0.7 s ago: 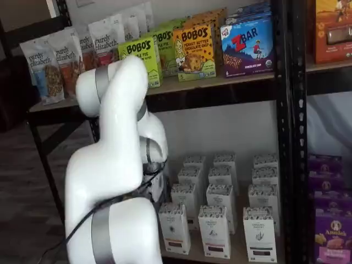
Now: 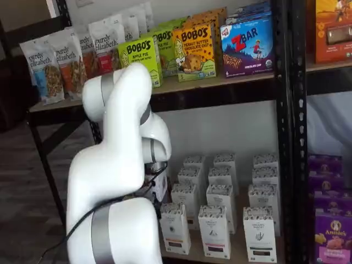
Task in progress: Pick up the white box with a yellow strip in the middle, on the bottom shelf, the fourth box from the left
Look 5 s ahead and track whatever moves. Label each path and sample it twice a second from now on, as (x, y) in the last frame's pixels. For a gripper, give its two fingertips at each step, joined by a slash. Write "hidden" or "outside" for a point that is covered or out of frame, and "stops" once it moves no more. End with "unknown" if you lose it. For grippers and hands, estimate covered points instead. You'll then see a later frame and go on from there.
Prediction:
white box with yellow strip: (175, 229) (175, 229) (175, 229) (175, 229) (175, 229) (175, 229) (175, 229) (175, 229) (174, 230) (171, 232) (168, 235)
gripper: (158, 213)/(164, 198) (162, 211)/(168, 197) (165, 212)/(170, 197) (167, 214)/(172, 200) (167, 217)/(172, 203) (168, 218)/(173, 205) (169, 217)/(173, 206) (169, 216)/(172, 208) (169, 219)/(171, 211) (164, 224)/(167, 216) (161, 223)/(164, 214)

